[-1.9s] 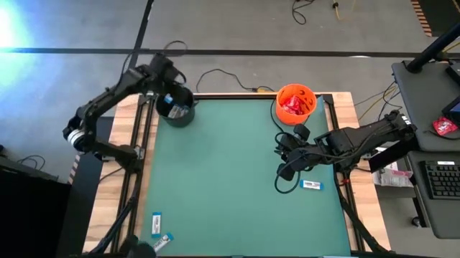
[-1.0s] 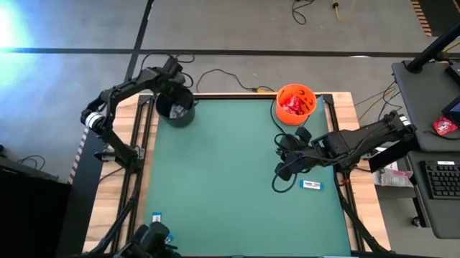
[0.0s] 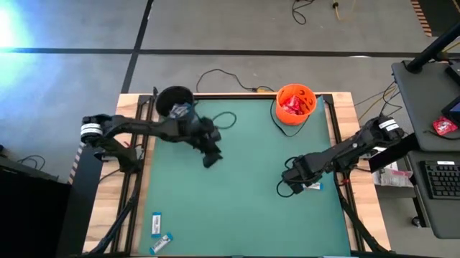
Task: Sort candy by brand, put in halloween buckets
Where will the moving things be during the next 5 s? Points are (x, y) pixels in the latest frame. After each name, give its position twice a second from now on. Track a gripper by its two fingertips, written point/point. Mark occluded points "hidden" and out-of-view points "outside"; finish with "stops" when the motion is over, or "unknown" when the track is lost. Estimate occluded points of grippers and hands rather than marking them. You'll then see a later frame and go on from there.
blue and white candy bar: (311, 185) hidden hidden (254, 174) (254, 174) (254, 174) (253, 173) (241, 170) (199, 115) hidden hidden
blue and white candy bar: (156, 224) (153, 224) (148, 224) stops
blue and white candy bar: (161, 243) (158, 243) (153, 243) stops
blue and white candy bar: (180, 110) (177, 110) (172, 110) (171, 110) (171, 110) (171, 110) (171, 110) (170, 110) hidden (170, 110) (170, 110)
robot's left gripper: (221, 152)/(223, 157) (198, 162)/(199, 167) (186, 157)/(187, 163) (222, 151)/(222, 160) (243, 161)/(245, 174) (255, 166)/(258, 177) (254, 172)/(255, 178) (242, 168)/(244, 172) (200, 117)/(203, 119) (166, 96)/(170, 97) (167, 104)/(173, 106)
robot's right gripper: (310, 182)/(311, 181) (289, 186)/(291, 185) (249, 170)/(250, 169) (263, 166)/(263, 165) (275, 179)/(277, 172) (280, 182)/(281, 171) (282, 182)/(283, 170) (287, 156)/(287, 142) (286, 148)/(288, 135) (274, 143)/(278, 131) (269, 139)/(275, 129)

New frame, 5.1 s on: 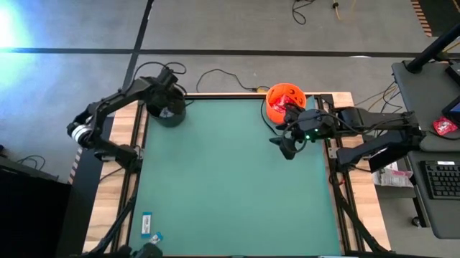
blue and white candy bar: (147, 224) (147, 224) hidden hidden hidden (216, 160) (224, 149) (224, 149) (227, 148) stops
blue and white candy bar: (151, 243) (151, 243) (151, 243) (151, 244) hidden hidden (214, 180) (214, 183) (218, 183) stops
robot's left gripper: (166, 105)/(173, 108) (173, 133)/(181, 138) (147, 207)/(155, 214) (144, 229)/(153, 241) (143, 228)/(148, 240) (190, 194)/(196, 204) (206, 170)/(216, 177) (220, 144)/(230, 151) (225, 146)/(234, 154) (223, 146)/(229, 150) (225, 145)/(228, 147)
robot's right gripper: (270, 140)/(275, 129) (273, 144)/(276, 130) (272, 150)/(274, 136) (257, 166)/(259, 151) (257, 180)/(260, 165) (259, 178)/(260, 163) (264, 179)/(266, 164) (277, 171)/(279, 156) (286, 169)/(288, 156) (281, 172)/(283, 159) (272, 162)/(276, 149)

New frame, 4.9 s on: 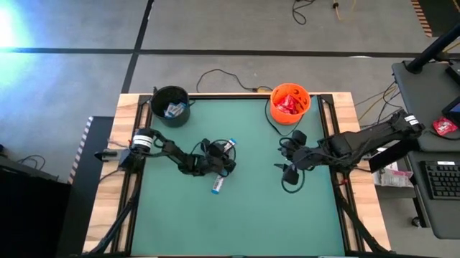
blue and white candy bar: (227, 148) hidden hidden hidden (173, 110) (173, 110) (173, 110) (175, 110) (175, 110) (170, 110) (170, 110)
blue and white candy bar: (218, 183) (218, 183) (218, 183) (218, 183) (218, 183) (218, 183) (218, 183) (219, 183) (220, 182) (196, 173) (181, 149)
robot's left gripper: (226, 147)/(229, 149) (196, 107)/(200, 110) (169, 96)/(172, 97) (171, 98)/(182, 103) (190, 127)/(201, 138) (206, 171)/(215, 184) (212, 179)/(223, 188) (212, 177)/(223, 184) (214, 179)/(218, 181) (195, 170)/(199, 173) (182, 146)/(186, 149)
robot's right gripper: (275, 165)/(278, 151) (254, 147)/(259, 136) (237, 143)/(242, 133) (238, 141)/(243, 131) (241, 153)/(244, 140) (247, 176)/(250, 162) (247, 187)/(251, 173) (246, 190)/(250, 176) (246, 190)/(250, 176) (245, 188)/(249, 174) (237, 179)/(240, 165)

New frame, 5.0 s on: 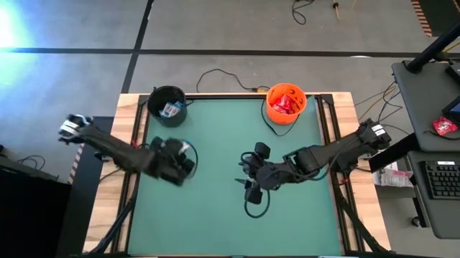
blue and white candy bar: (181, 149) (167, 108) (175, 105) hidden (173, 108) stops
robot's left gripper: (182, 146)/(186, 149) (165, 112)/(169, 114) (164, 107)/(169, 109) (167, 94)/(176, 98) (170, 117)/(170, 118) (177, 122)/(177, 122) (185, 128)/(185, 128) (187, 141)/(187, 141) (191, 143)/(191, 144) (183, 151)/(183, 152) (180, 151)/(180, 152)
robot's right gripper: (237, 179)/(240, 165) (227, 165)/(229, 151) (228, 163)/(229, 150) (233, 166)/(233, 152) (257, 150)/(258, 143) (267, 132)/(267, 132) (279, 136)/(279, 135) (290, 148)/(290, 148) (295, 158)/(295, 157) (299, 161)/(299, 161) (295, 160)/(295, 160)

